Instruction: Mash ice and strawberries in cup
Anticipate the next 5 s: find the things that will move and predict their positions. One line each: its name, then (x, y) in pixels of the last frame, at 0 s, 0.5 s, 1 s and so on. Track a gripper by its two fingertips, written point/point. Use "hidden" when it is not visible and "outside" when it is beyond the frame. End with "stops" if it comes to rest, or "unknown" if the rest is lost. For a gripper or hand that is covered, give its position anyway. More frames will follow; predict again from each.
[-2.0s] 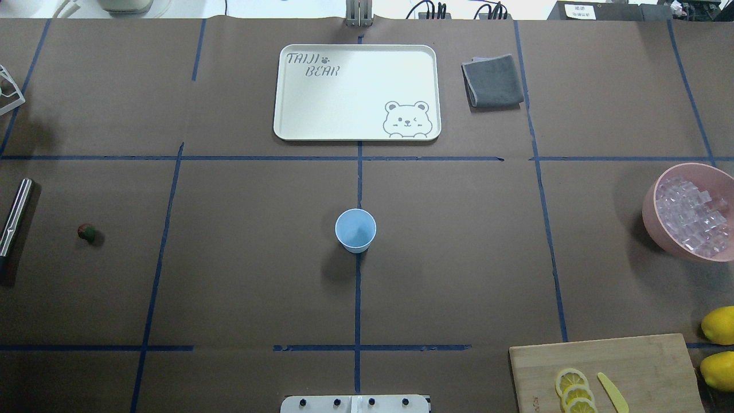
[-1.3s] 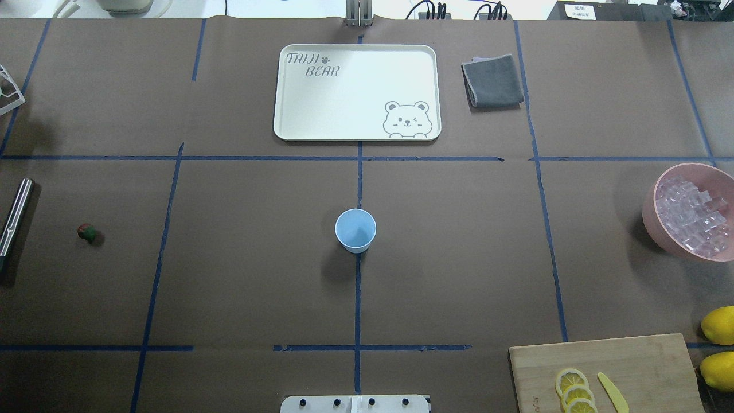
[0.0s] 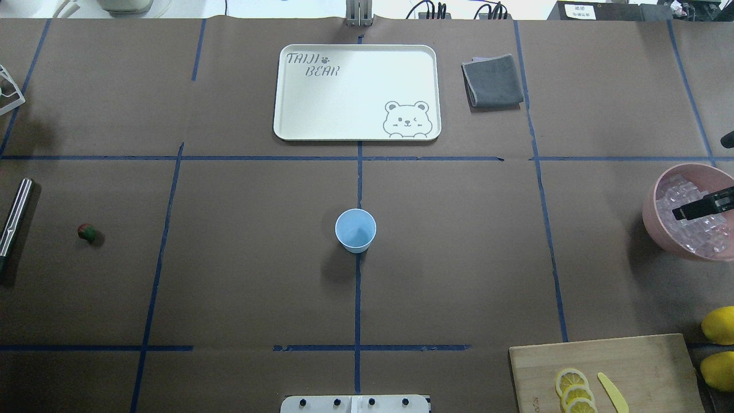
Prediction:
clear ice cube: (677, 223) (677, 223) (678, 220) (675, 209) (668, 194) (603, 162) (484, 172) hidden hidden hidden hidden
robot's right gripper: (675, 215)/(710, 203) (673, 222)/(701, 210) (671, 218)/(690, 210) (675, 216)/(684, 212) (668, 188)/(677, 184) (594, 149)/(604, 147) (470, 157)/(481, 157) (378, 191)/(391, 193) (354, 209)/(366, 210) (351, 219)/(363, 220) (335, 226)/(373, 229)

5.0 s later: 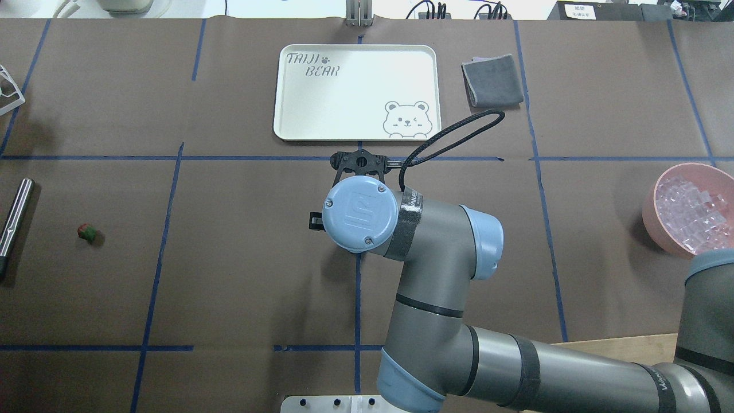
clear ice cube: (710, 229) (710, 229) hidden hidden (710, 229) (710, 229) (710, 229) (712, 228) (711, 217) (656, 190) (544, 177)
robot's right gripper: (334, 225)/(374, 229) (374, 193)/(420, 195) (487, 174)/(533, 167) (614, 185)/(658, 171) (695, 219)/(733, 202) (704, 228)/outside (705, 229)/outside (708, 226)/(724, 218) (710, 220)/(719, 215) (676, 180)/(686, 176) (532, 178)/(544, 176)

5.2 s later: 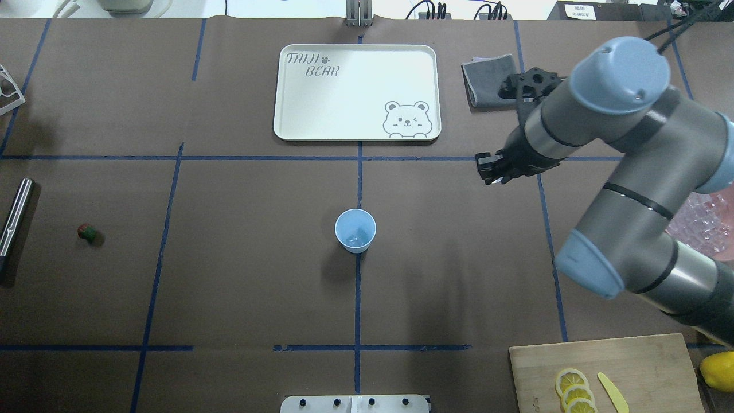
clear ice cube: (497, 181) (392, 207) hidden hidden hidden (360, 234) stops
robot's right gripper: (484, 182)/(496, 181) (384, 203)/(397, 204) (350, 223)/(363, 224) (345, 231)/(366, 232) (335, 223)/(382, 225) (418, 188)/(465, 184) (555, 179)/(597, 169) (661, 196)/(699, 182) (686, 210)/(723, 198) (691, 209)/(725, 197) (688, 205)/(717, 194)

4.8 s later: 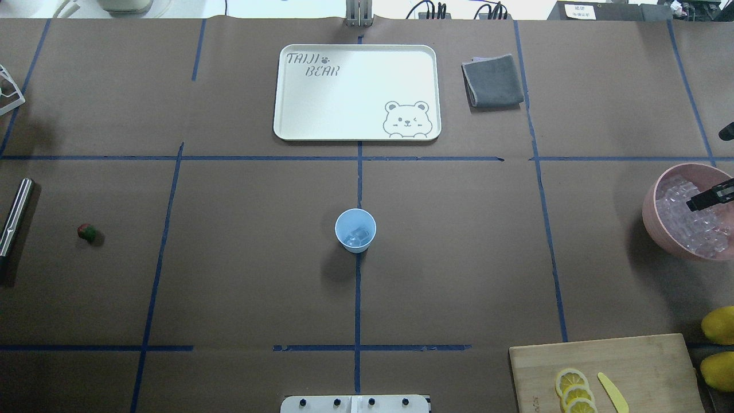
clear ice cube: (692, 209) (692, 207) (682, 193) (671, 178) (664, 169) hidden hidden hidden hidden (352, 233) (352, 233)
robot's right gripper: (690, 207)/(721, 195) (689, 206)/(716, 195) (694, 204)/(707, 199) (691, 190)/(702, 186) (620, 165)/(632, 162) (471, 186)/(483, 185) (370, 204)/(383, 205) (346, 221)/(360, 222) (331, 229)/(373, 232) (375, 196)/(420, 196) (509, 154)/(552, 145)

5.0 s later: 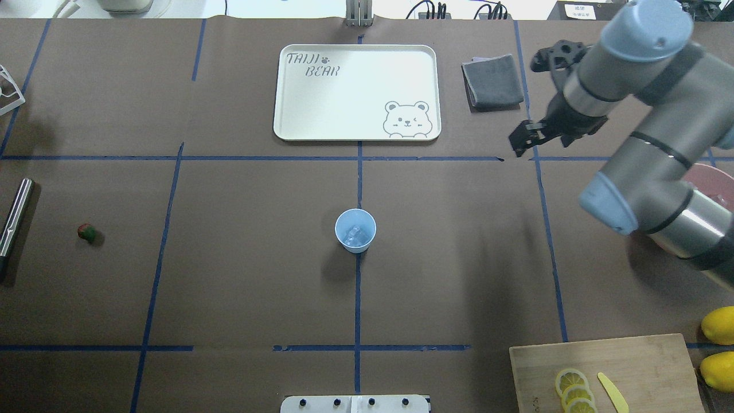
red strawberry: (87, 233) (87, 233) (87, 233) (87, 233) (87, 233) (87, 233) (87, 233) (87, 233) (87, 232) (89, 229) (114, 212)
robot's left gripper: outside outside outside outside outside (9, 207)/(52, 212) (52, 226)/(92, 230) (63, 229)/(102, 232) (71, 228)/(98, 231) (81, 227)/(96, 228) (109, 209)/(125, 211)
robot's right gripper: (520, 153)/(563, 144) (699, 160)/outside outside outside outside stops

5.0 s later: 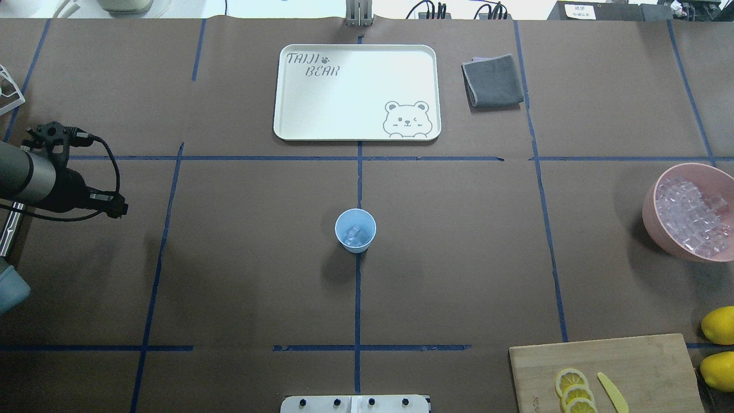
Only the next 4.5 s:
red strawberry: (116, 211) (217, 216) (306, 232) (340, 237) (358, 238) stops
robot's left gripper: (113, 208)/(129, 210) (209, 213)/(226, 213) (294, 230)/(312, 229) (334, 235)/(353, 232) (346, 231)/(373, 226) (325, 225)/(374, 217) (226, 204)/(273, 207) (60, 177)/(107, 187) outside outside

